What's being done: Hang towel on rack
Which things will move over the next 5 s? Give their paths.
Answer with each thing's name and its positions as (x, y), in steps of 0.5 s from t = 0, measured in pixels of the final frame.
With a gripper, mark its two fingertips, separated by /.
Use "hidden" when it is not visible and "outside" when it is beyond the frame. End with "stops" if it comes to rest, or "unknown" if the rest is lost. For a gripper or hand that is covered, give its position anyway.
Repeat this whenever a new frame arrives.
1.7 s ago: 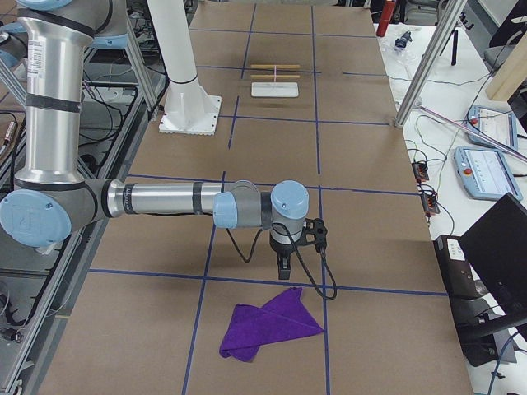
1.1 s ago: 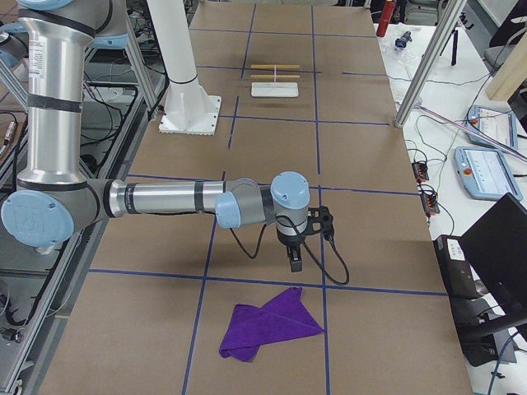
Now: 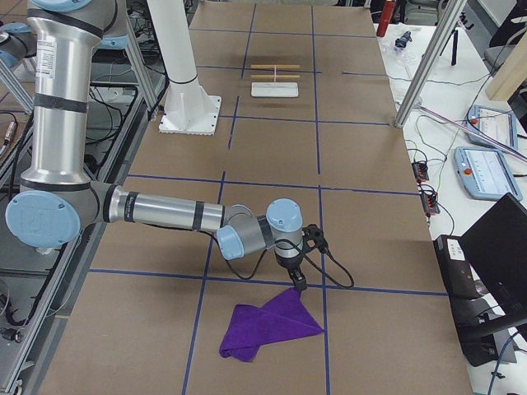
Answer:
purple towel: (270, 326) (270, 326) (270, 326) (270, 326) (270, 326) (285, 296) (304, 258) (321, 213) (330, 151) (326, 119) (316, 109)
left gripper: (301, 290)/(301, 285) (300, 309)/(301, 303) (298, 308)/(299, 304) (295, 306)/(297, 302) (293, 303)/(295, 300) (307, 272)/(309, 269) (325, 233)/(328, 230) (340, 189)/(343, 186) (343, 131)/(346, 129) (334, 99)/(337, 96) (322, 87)/(324, 84)
right gripper: outside outside outside outside outside outside outside outside (329, 11)/(335, 8) (332, 34)/(339, 31) (326, 48)/(334, 45)

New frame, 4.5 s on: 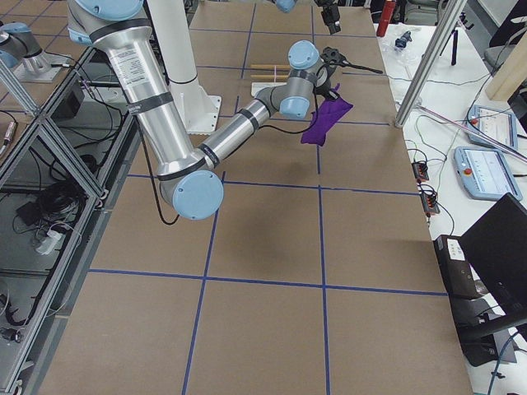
purple towel: (326, 119) (316, 109) (305, 98) (301, 93) (303, 92) (304, 92) (304, 91) (304, 91) (302, 92) (300, 95) (298, 96)
left gripper: (334, 99)/(337, 96) (322, 87)/(324, 85) (310, 75)/(312, 73) (305, 68)/(307, 66) (308, 68)/(309, 66) (308, 67)/(310, 66) (307, 67)/(309, 65) (305, 67)/(307, 64) (303, 68)/(306, 65) (301, 69)/(305, 66) (302, 74)/(306, 70)
right gripper: (332, 34)/(339, 31) (326, 47)/(334, 45) (321, 61)/(329, 59) (317, 68)/(326, 66) (314, 67)/(323, 65) (313, 66)/(321, 65) (312, 66)/(320, 65) (311, 65)/(320, 64) (311, 65)/(318, 64) (310, 65)/(315, 64) (308, 64)/(312, 63)

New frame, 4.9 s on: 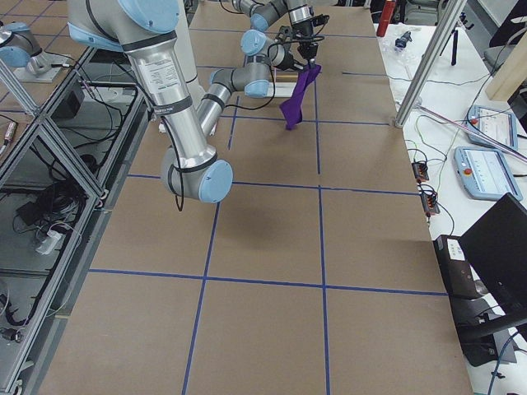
purple towel: (298, 97) (296, 90) (295, 84) (293, 78) stops
left gripper: (300, 71)/(304, 67) (311, 92)/(316, 87) (323, 114)/(328, 108) (334, 135)/(340, 129) (344, 155)/(352, 148) (349, 167)/(358, 161) (347, 194)/(357, 188) (319, 246)/(329, 243) (279, 305)/(287, 305) (280, 302)/(288, 302) (281, 299)/(289, 299)
right gripper: (310, 65)/(313, 64) (302, 59)/(305, 58) (295, 53)/(298, 52) (289, 49)/(291, 48) (287, 52)/(289, 51) (288, 57)/(292, 55) (296, 48)/(302, 41) outside outside outside outside

